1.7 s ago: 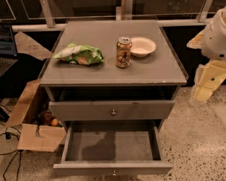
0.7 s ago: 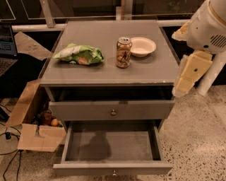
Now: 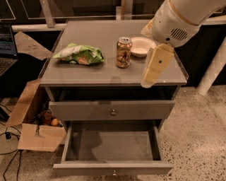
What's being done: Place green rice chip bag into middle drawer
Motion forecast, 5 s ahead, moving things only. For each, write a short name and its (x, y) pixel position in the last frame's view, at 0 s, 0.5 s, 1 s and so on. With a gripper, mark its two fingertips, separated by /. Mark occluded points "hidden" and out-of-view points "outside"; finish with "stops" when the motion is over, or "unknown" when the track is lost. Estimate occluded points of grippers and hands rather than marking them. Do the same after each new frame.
robot gripper: (146, 85)/(142, 33) (129, 78)/(124, 31) (115, 72)/(109, 27) (103, 67)/(97, 22) (101, 65)/(94, 21) (103, 68)/(98, 23) (105, 69)/(104, 25) (105, 67)/(106, 24) (103, 63)/(101, 25) (101, 60)/(96, 26) (100, 62)/(95, 28)

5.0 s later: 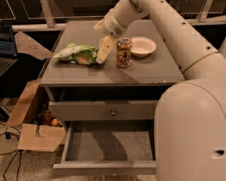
green rice chip bag: (80, 55) (80, 55) (80, 55) (79, 54) (77, 53) (77, 51) (76, 50) (71, 50) (64, 49) (64, 40) (59, 29)
robot gripper: (100, 62)/(95, 28) (96, 64)/(92, 32) (93, 66)/(90, 36) (91, 64)/(89, 43) (90, 63)/(88, 46) (90, 59)/(89, 46) (88, 57)/(87, 45) (83, 57)/(83, 44) (76, 55)/(75, 43) (78, 46)/(76, 33) (77, 36)/(73, 22)

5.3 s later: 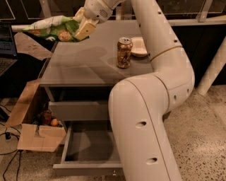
green rice chip bag: (57, 29) (52, 29) (49, 30) (55, 31) (63, 31) (67, 34) (70, 37) (84, 45) (94, 60) (103, 76) (105, 82)
robot gripper: (76, 37)/(73, 22) (71, 36)/(69, 21) (69, 37)/(66, 22) (75, 38)/(73, 22) (86, 37)/(84, 21) (90, 41)/(88, 24) (94, 44)/(93, 27) (106, 54)/(107, 36) (115, 70)/(117, 52) (123, 86)/(126, 69) (125, 93)/(129, 76)

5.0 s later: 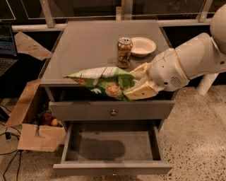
green rice chip bag: (105, 82) (107, 91) (114, 108) (121, 126) (122, 138) (121, 144) (120, 145) (119, 144) (120, 145) (120, 145) (121, 143)
robot gripper: (125, 93)/(129, 76) (125, 102)/(128, 86) (129, 121)/(133, 106) (134, 140)/(138, 126) (134, 152)/(138, 138) (132, 156)/(136, 143) (129, 154)/(134, 143) (128, 152)/(133, 141) (129, 152)/(133, 142) (129, 152)/(134, 142) (129, 150)/(134, 141)

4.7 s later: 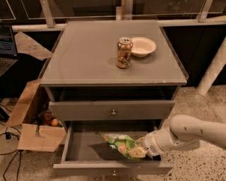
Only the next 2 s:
green rice chip bag: (120, 145) (122, 142) (122, 138) (121, 136) (121, 139)
robot gripper: (129, 152)/(134, 142) (129, 148)/(134, 140) (129, 145)/(133, 136) (128, 143)/(132, 135) (128, 145)/(132, 136)

